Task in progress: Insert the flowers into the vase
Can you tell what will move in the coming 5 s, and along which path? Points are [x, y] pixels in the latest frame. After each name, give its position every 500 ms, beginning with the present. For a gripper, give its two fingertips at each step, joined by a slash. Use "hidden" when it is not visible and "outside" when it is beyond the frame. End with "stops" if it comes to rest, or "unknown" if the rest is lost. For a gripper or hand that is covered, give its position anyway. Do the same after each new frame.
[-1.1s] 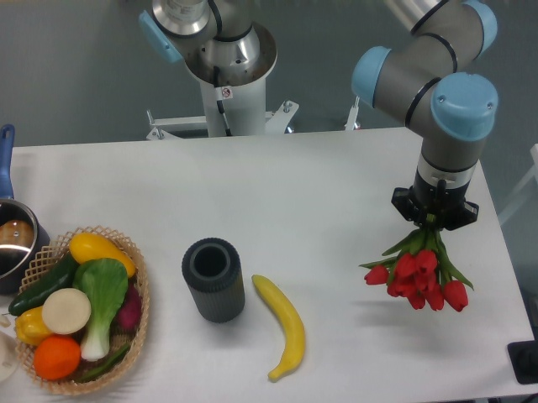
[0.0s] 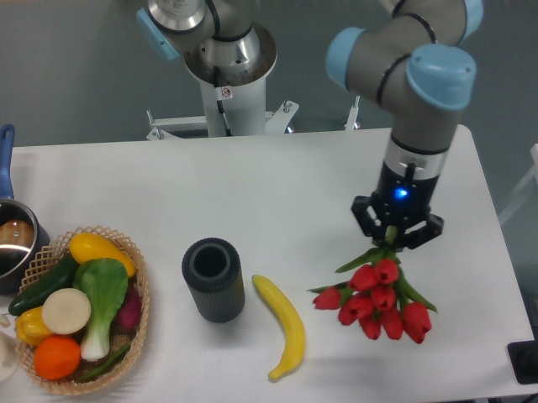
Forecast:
red tulip bouquet: [377, 291] [336, 272] [284, 244] [199, 222] [151, 229] [141, 247] [140, 264] [137, 281] [148, 278] [165, 266] [182, 254]
gripper: [380, 262]/[380, 262] [325, 247]/[325, 247] [289, 224]/[289, 224] [201, 225]/[201, 225] [175, 230]/[175, 230] [171, 244]/[171, 244] [161, 262]/[161, 262] [166, 273]/[166, 273] [171, 272]/[171, 272] [187, 265]/[185, 264] [224, 271]/[186, 240]

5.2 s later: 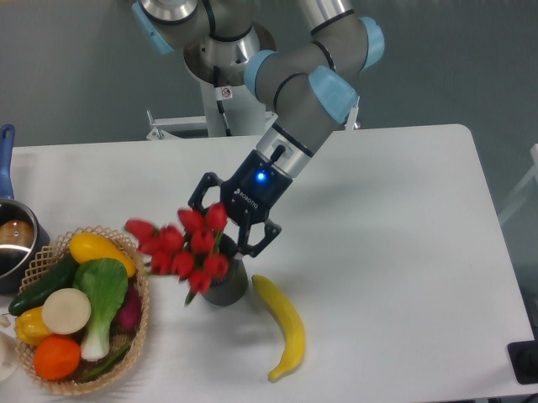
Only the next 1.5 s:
red tulip bouquet: [188, 250] [194, 238] [199, 226] [205, 214]
gripper: [232, 266]/[188, 231] [257, 244]/[213, 213] [293, 237]/[246, 209] [375, 221]/[327, 206]

